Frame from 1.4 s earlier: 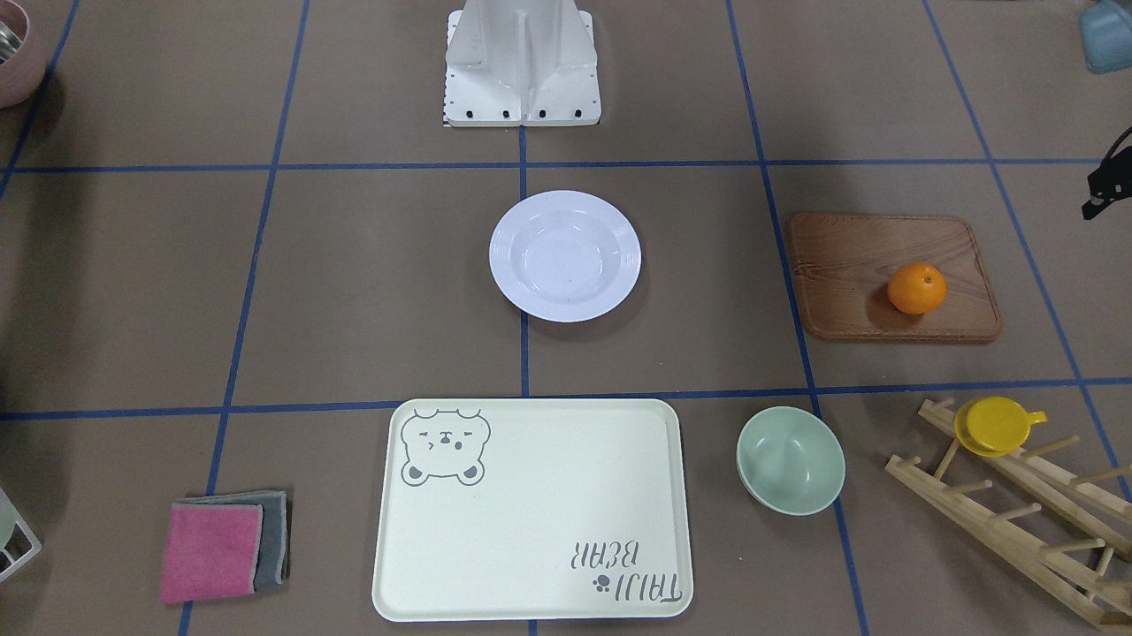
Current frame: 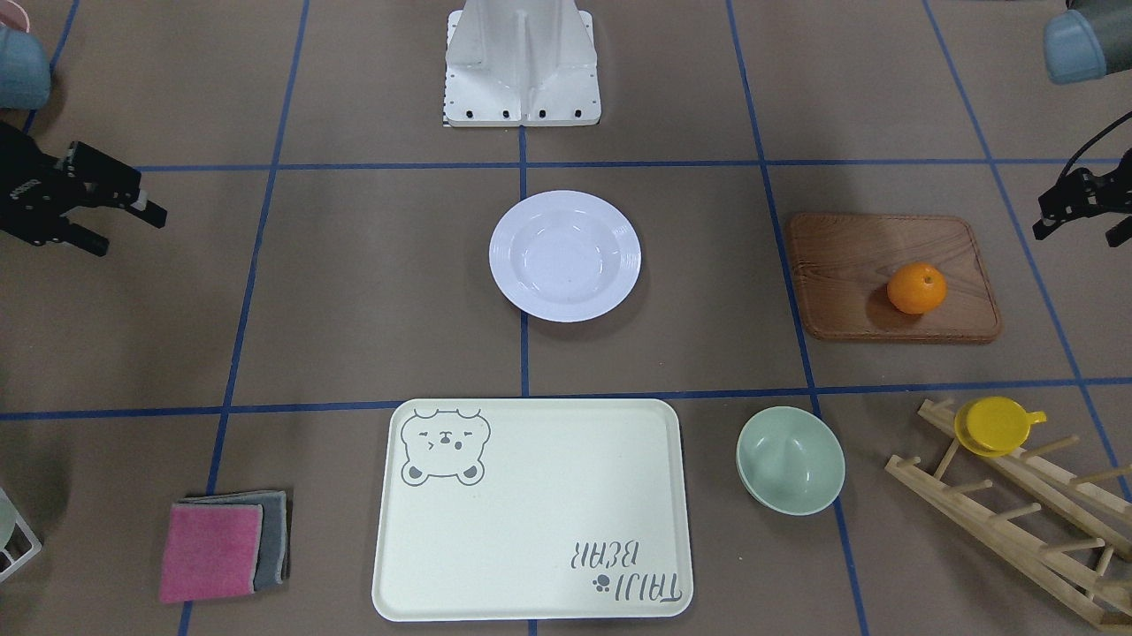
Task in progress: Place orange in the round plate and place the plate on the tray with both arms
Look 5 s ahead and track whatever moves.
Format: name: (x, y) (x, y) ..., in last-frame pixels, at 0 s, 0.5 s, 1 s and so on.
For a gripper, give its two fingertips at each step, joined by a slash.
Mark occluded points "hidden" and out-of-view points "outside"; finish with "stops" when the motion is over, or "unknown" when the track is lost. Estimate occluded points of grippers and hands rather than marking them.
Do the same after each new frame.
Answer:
orange: (916, 290) (916, 290) (916, 290) (916, 290) (916, 290) (915, 290) (913, 290) (831, 280) (727, 267) (623, 255) (604, 256)
robot's left gripper: (1111, 240)/(1043, 233) (1033, 256)/(970, 250) (1003, 274)/(944, 272) (975, 293)/(920, 293) (958, 291)/(904, 292) (945, 286)/(893, 287) (930, 284)/(885, 284) (867, 290)/(824, 294) (738, 278)/(695, 285) (650, 249)/(605, 255) (621, 236)/(577, 242)
robot's right gripper: (161, 223)/(106, 250) (258, 218)/(208, 238) (357, 210)/(311, 232) (378, 205)/(332, 227) (390, 204)/(345, 226) (392, 201)/(346, 224) (421, 197)/(376, 222) (489, 223)/(448, 248) (504, 244)/(465, 267) (512, 248)/(476, 270) (525, 241)/(490, 263)

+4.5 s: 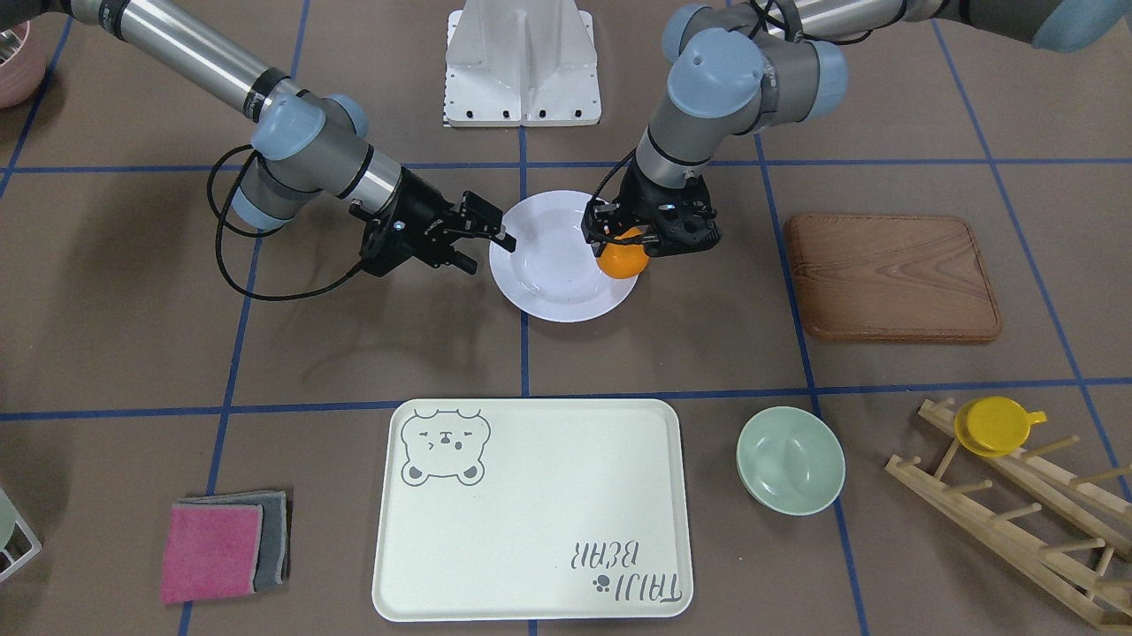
orange: (621, 254) (603, 256) (586, 258) (579, 256) (622, 238) (638, 320) (643, 428) (602, 485) (573, 504) stops
white round plate: (564, 256) (574, 255) (583, 254) (592, 252) (601, 247) (610, 315) (616, 404) (576, 461) (555, 479) stops
robot's left gripper: (648, 249)/(604, 255) (621, 236)/(577, 242) (624, 234)/(569, 241) (632, 233)/(576, 239) (672, 228)/(613, 230) (782, 241)/(719, 234) (855, 254)/(788, 243) (864, 256)/(797, 245) (877, 255)/(810, 245) (952, 255)/(882, 242) (1081, 239)/(1008, 224)
robot's right gripper: (513, 247)/(477, 269) (525, 241)/(490, 262) (536, 234)/(505, 254) (533, 234)/(529, 236) (542, 226)/(541, 228) (547, 245)/(546, 247) (558, 361)/(556, 362) (527, 416)/(525, 416) (506, 418)/(478, 412) (345, 384)/(267, 386) (150, 373)/(58, 379)

